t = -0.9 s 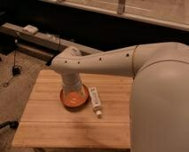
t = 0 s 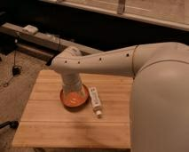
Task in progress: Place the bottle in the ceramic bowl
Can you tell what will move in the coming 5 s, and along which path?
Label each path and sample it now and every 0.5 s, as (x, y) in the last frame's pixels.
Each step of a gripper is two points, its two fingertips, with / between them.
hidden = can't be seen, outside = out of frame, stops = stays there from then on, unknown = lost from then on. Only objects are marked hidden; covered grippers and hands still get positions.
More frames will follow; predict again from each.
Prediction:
clear plastic bottle with white label: (96, 102) (96, 102) (96, 102) (96, 102) (96, 102) (96, 102) (96, 102) (96, 102) (96, 102) (96, 102) (93, 97)
robot's right gripper: (66, 100)/(85, 98) (66, 100)/(85, 98) (67, 100)/(85, 99) (70, 102)/(89, 101) (74, 102)/(91, 100) (84, 101)/(100, 100) (87, 104)/(103, 101) (90, 107)/(105, 104) (91, 106)/(102, 104) (94, 105)/(96, 105) (97, 102)/(99, 101)

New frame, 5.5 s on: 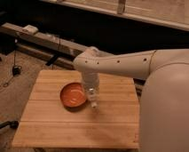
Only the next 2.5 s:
clear plastic bottle with white label: (91, 91) (85, 90) (78, 89) (74, 90) (75, 93) (75, 95)
robot's right gripper: (92, 95)/(93, 95) (85, 91)/(87, 91) (76, 91)/(80, 89) (67, 96)/(82, 91) (66, 99)/(84, 94) (64, 98)/(82, 93)

